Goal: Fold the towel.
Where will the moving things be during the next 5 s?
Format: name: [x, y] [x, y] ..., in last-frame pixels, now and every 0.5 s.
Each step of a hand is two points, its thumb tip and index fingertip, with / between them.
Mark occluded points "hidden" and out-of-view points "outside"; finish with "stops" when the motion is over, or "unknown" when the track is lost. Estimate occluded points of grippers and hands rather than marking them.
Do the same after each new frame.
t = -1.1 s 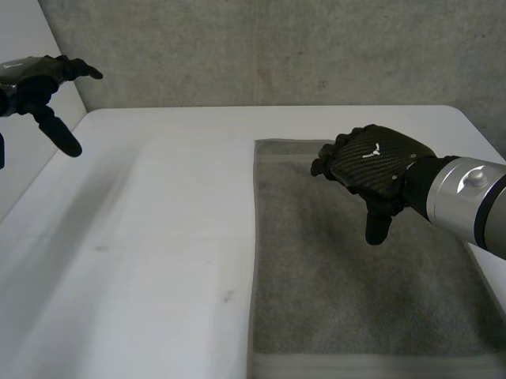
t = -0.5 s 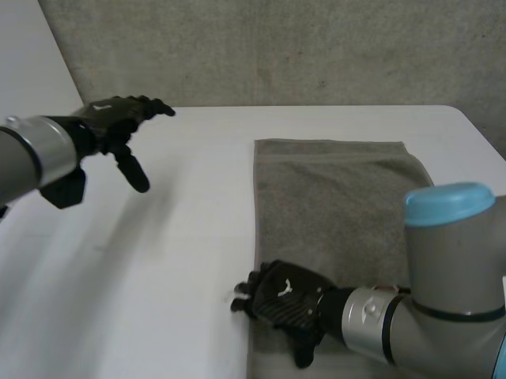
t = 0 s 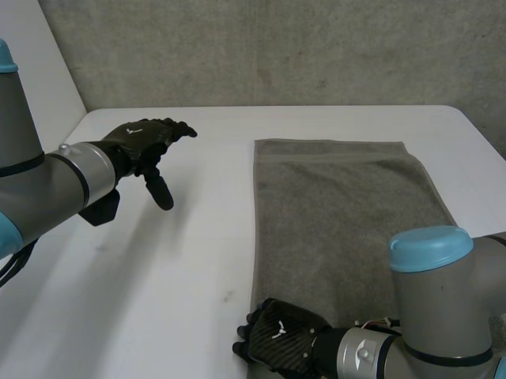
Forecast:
gray towel: [362, 257] [363, 257] [364, 257] [361, 254] [337, 243] [269, 192] [261, 136] [253, 79] [260, 162] [265, 211] [267, 209]
left robot hand: [168, 206]/[195, 134] [168, 207]/[195, 135] [178, 220]/[206, 151] [228, 228]/[255, 174] [247, 194]/[265, 169] [173, 88]/[179, 76] outside outside outside [174, 242]/[188, 222] [172, 231]/[185, 213]
right robot hand: [289, 377]/[236, 349] [273, 364]/[244, 350] [304, 337]/[276, 317] [300, 301]/[275, 279] [305, 280]/[277, 257] [350, 199]/[322, 176] [366, 104]/[345, 88] [383, 9]/[368, 0] [374, 148]/[339, 110] [366, 248]/[324, 193] [356, 291]/[330, 236]

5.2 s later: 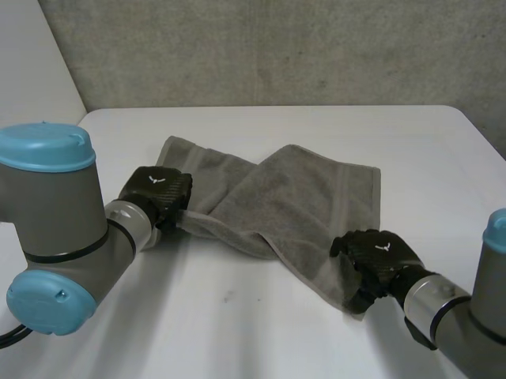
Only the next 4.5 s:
gray towel: [267, 208] [267, 208] [269, 202] [276, 207] [281, 210] stops
left robot hand: [171, 227]/[183, 209] [170, 229]/[183, 211] [172, 266]/[192, 220] [162, 270]/[179, 235] [155, 274]/[169, 247] [156, 272]/[169, 251] [152, 265]/[163, 252] [151, 262]/[163, 248] [150, 259]/[162, 243] [149, 256]/[161, 240]
right robot hand: [353, 308]/[333, 253] [353, 302]/[338, 274] [412, 247]/[396, 217] [434, 244]/[420, 217] [452, 242]/[438, 217] [451, 245]/[437, 219] [450, 246]/[436, 220] stops

